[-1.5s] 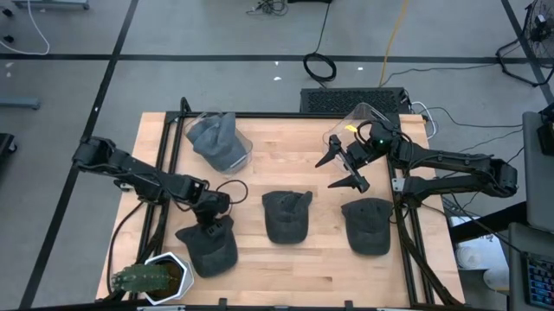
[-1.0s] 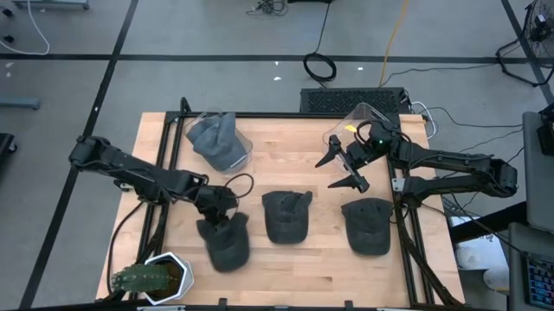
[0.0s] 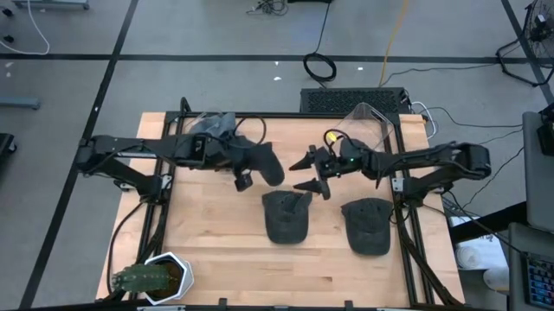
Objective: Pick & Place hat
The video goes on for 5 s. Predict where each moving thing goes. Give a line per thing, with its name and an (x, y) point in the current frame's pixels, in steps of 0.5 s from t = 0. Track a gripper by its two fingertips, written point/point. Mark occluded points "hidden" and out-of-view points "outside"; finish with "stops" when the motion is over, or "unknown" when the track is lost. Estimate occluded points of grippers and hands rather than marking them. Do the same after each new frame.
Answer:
dark gray baseball cap: (264, 162) (271, 169) (277, 176) (292, 153) (308, 122) (336, 111) (342, 124) (343, 126) stops
robot's left gripper: (255, 160)/(255, 160) (262, 161)/(262, 162) (266, 168)/(267, 168) (269, 167)/(269, 169) (251, 156)/(252, 160) stops
robot's right gripper: (293, 185)/(289, 169) (283, 178)/(282, 164) (283, 177)/(282, 167) (284, 176)/(284, 176) (311, 148)/(311, 148) (346, 135)/(346, 135) (349, 142)/(350, 142) (350, 144)/(353, 142) (345, 142)/(354, 135) (336, 140)/(344, 130) (325, 153)/(330, 141)

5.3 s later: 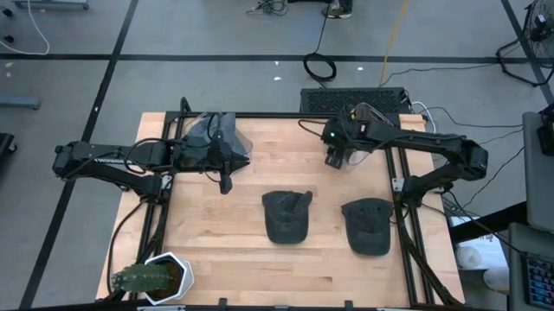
dark gray baseball cap: (345, 130) (346, 131) (350, 128) (357, 122) (347, 126) (356, 132) (361, 138) (356, 147) stops
robot's right gripper: (329, 146)/(334, 136) (330, 143)/(331, 143) (355, 138)/(355, 138) (365, 136)/(365, 136) (351, 141)/(351, 141) (360, 142)/(360, 142) (353, 150)/(357, 147) (344, 155)/(347, 146) (343, 158)/(348, 150) (342, 155)/(347, 146) (349, 161)/(353, 150)

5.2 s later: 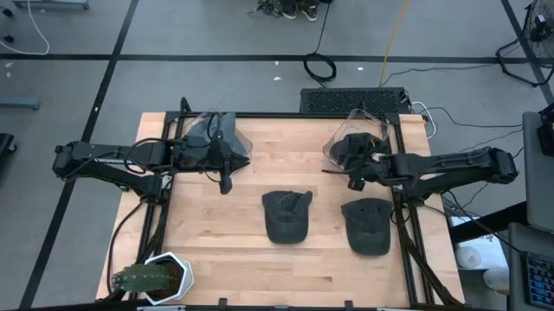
dark gray baseball cap: (356, 150) (357, 148) (358, 145) (359, 142) (356, 134) (342, 138) (340, 138) (333, 163) (328, 151) (326, 154) (326, 175)
robot's left gripper: (250, 159)/(250, 163) (250, 159)/(250, 163) (250, 159)/(250, 163) (250, 159)/(250, 163) (250, 159)/(250, 163) (250, 159)/(250, 163) (251, 158)/(251, 162) (251, 158)/(252, 161) (261, 157)/(262, 160) (281, 155)/(283, 160) (298, 177)/(295, 182)
robot's right gripper: (348, 162)/(352, 151) (348, 162)/(351, 151) (352, 149)/(357, 139) (350, 145)/(350, 145) (348, 125)/(348, 125) (334, 140)/(334, 140) (342, 135)/(342, 135) (337, 147)/(337, 147) (333, 145)/(333, 145) (342, 154)/(342, 154) (338, 156)/(338, 156)

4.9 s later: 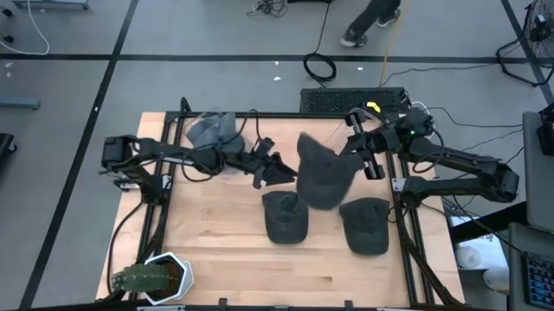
dark gray baseball cap: (325, 173) (329, 186) (326, 181) (320, 184) (315, 186) (313, 184) (301, 176) (290, 168) (288, 169) (281, 167) (270, 163)
robot's left gripper: (297, 175)/(294, 180) (299, 173)/(297, 178) (300, 177)/(298, 183) (300, 178)/(298, 184) (298, 184)/(294, 189) (294, 190)/(294, 191) (282, 184)/(282, 185) (276, 181)/(275, 181) (274, 187)/(274, 187) (271, 190)/(270, 191) (249, 176)/(249, 176)
robot's right gripper: (341, 157)/(341, 157) (341, 161)/(341, 161) (339, 161)/(339, 161) (324, 160)/(324, 160) (317, 155)/(317, 155) (311, 153)/(311, 152) (312, 131)/(316, 121) (311, 132)/(316, 120) (310, 130)/(318, 109) (309, 130)/(320, 109) (305, 147)/(311, 127)

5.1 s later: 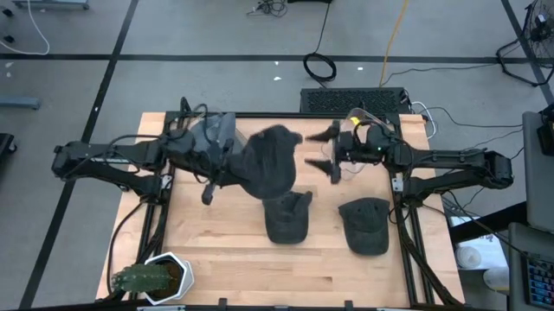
dark gray baseball cap: (268, 162) (280, 175) (271, 169) (267, 162) (270, 163) (277, 165) (278, 168) (298, 137) (331, 134) (337, 139) (336, 144)
robot's left gripper: (250, 180)/(250, 181) (261, 187)/(261, 187) (251, 178)/(251, 178) (248, 174)/(248, 175) (253, 178)/(252, 178) (257, 177)/(257, 178) (253, 167)/(251, 173) (231, 156)/(229, 165) (239, 155)/(237, 164) (242, 155)/(241, 163) (242, 153)/(242, 161)
robot's right gripper: (305, 158)/(306, 138) (301, 178)/(293, 163) (300, 179)/(292, 164) (300, 184)/(293, 169) (295, 181)/(288, 165) (291, 176)/(288, 170) (291, 179)/(291, 179) (310, 155)/(310, 155) (342, 153)/(342, 153) (347, 160)/(347, 160) (346, 161)/(348, 159)

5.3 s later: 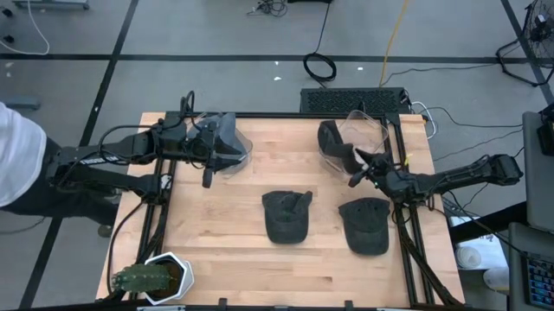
dark gray baseball cap: (336, 147) (336, 147) (335, 144) (340, 139) (351, 134) (353, 136) (350, 145) (350, 148) (350, 150) (351, 147) (352, 143)
robot's right gripper: (349, 157)/(356, 151) (349, 145)/(362, 135) (326, 158)/(329, 151) (319, 158)/(319, 158) (347, 135)/(347, 135) (372, 139)/(372, 139) (368, 130)/(368, 130) (352, 136)/(352, 136) (343, 151)/(343, 151) (367, 154)/(367, 154) (358, 127)/(358, 127)

